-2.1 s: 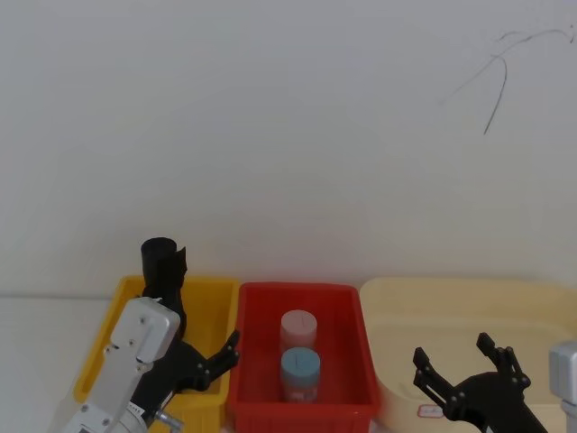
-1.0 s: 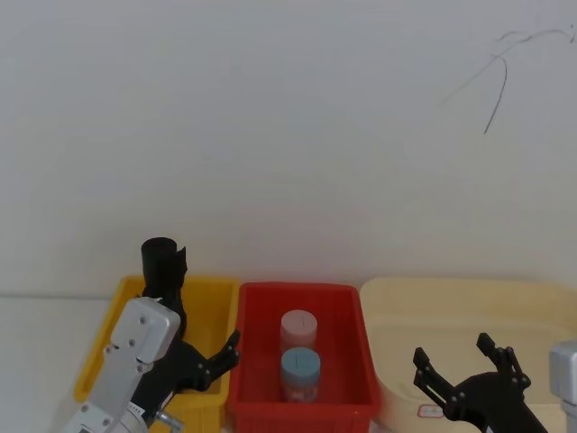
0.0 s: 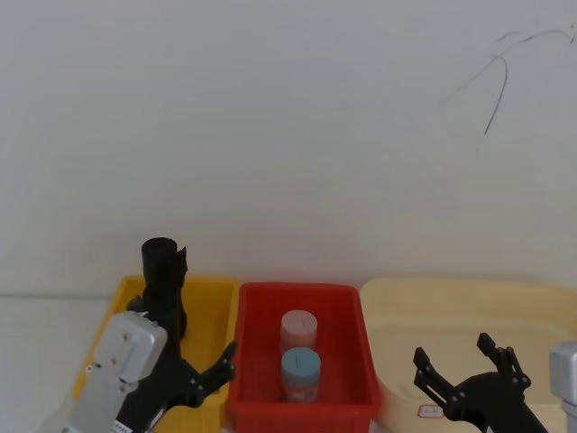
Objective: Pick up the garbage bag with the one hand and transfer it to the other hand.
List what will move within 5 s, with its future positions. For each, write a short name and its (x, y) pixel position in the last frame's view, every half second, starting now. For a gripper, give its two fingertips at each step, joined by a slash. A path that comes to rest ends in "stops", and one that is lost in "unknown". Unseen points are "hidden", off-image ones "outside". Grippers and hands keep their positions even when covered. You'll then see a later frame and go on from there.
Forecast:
black garbage bag roll: (162, 341) (162, 341) (162, 341) (162, 341) (162, 341) (162, 341) (163, 341) (168, 339) (175, 322) (203, 292) (250, 282)
robot's left gripper: (176, 316)/(234, 349) (130, 321)/(193, 348) (100, 327)/(165, 347) (110, 328)/(173, 345) (119, 318)/(179, 333) (129, 307)/(186, 322) (148, 301)/(196, 314) (160, 293)/(187, 300) (168, 277)/(191, 285) (200, 242)/(222, 252) (257, 218)/(277, 231)

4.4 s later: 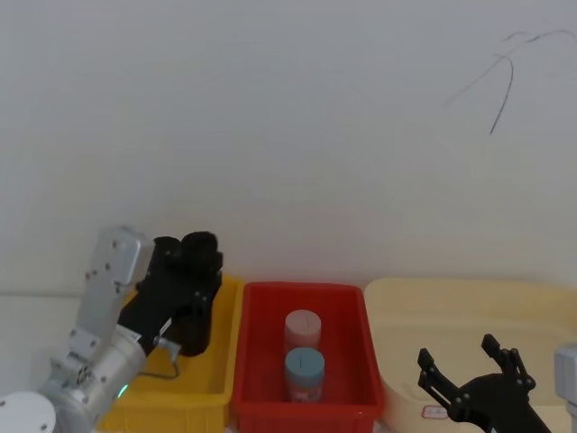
black garbage bag roll: (194, 294) (240, 284) (287, 274) (334, 264) (340, 269) stops
robot's left gripper: (191, 249)/(214, 258) (245, 221)/(266, 234) (306, 212)/(325, 226) (341, 214)/(359, 229) (351, 219)/(369, 234) (354, 221)/(372, 236) stops
robot's right gripper: (420, 352)/(480, 337) (420, 352)/(480, 337) (420, 352)/(480, 337) (421, 350)/(481, 335) (402, 347)/(460, 327) (373, 344)/(430, 322) (344, 340)/(399, 314) (315, 336)/(369, 306) (306, 325)/(359, 295) (305, 313)/(358, 286) (305, 306)/(356, 281)

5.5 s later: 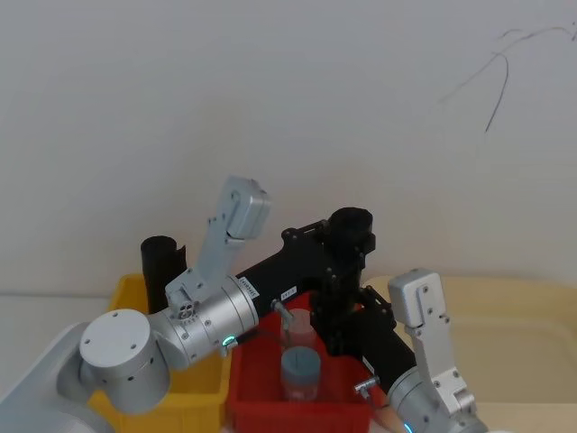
black garbage bag roll: (343, 272) (342, 273) (341, 273) (341, 273) (342, 273) (345, 271) (349, 269) (383, 262) (433, 268) (449, 299) (463, 324)
robot's left gripper: (355, 221)/(373, 236) (354, 219)/(376, 238) (345, 212)/(386, 246) (333, 212)/(378, 250) (314, 213)/(360, 250) (278, 223)/(326, 260) (210, 236)/(262, 268) (181, 244)/(235, 275) (173, 247)/(229, 279) stops
robot's right gripper: (314, 297)/(345, 283) (314, 298)/(344, 284) (314, 298)/(344, 284) (314, 298)/(344, 284) (314, 298)/(344, 284) (314, 298)/(344, 284) (322, 292)/(352, 279) (358, 281)/(389, 272) (405, 283)/(436, 276) (431, 289)/(478, 281) (425, 289)/(481, 280)

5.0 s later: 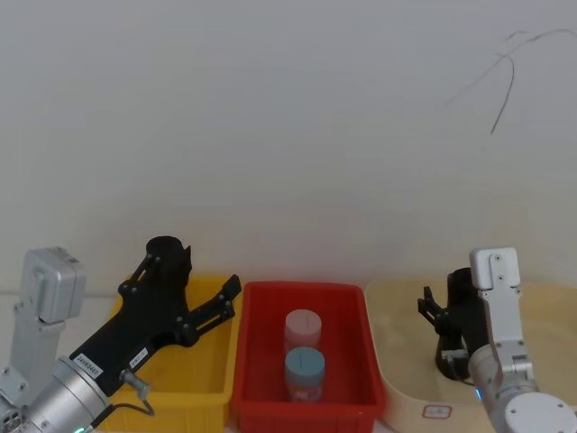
robot's right gripper: (425, 289)/(481, 280) (424, 260)/(483, 253) (419, 238)/(480, 229) (377, 284)/(434, 264) (349, 325)/(402, 300) (326, 353)/(375, 324) (306, 372)/(353, 340) (292, 377)/(340, 346) (286, 375)/(335, 347) (280, 375)/(329, 348) (278, 377)/(326, 351)

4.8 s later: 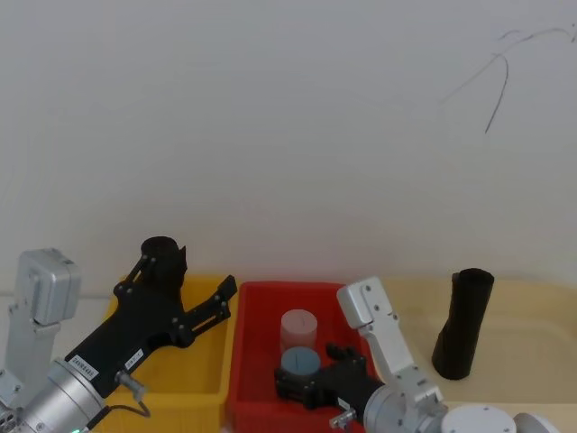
small jar with blue lid: (300, 374) (300, 374) (307, 371) (318, 362) (343, 333) (369, 314) (397, 333) (425, 353) (425, 347) stops
robot's right gripper: (279, 375)/(328, 349) (277, 377)/(325, 352) (289, 370)/(321, 354) (296, 359)/(329, 344) (314, 323)/(348, 310) (353, 294)/(389, 284) (394, 293)/(430, 285) (410, 309)/(451, 301) (410, 314)/(465, 304) (401, 318)/(456, 305) (387, 338)/(442, 321)

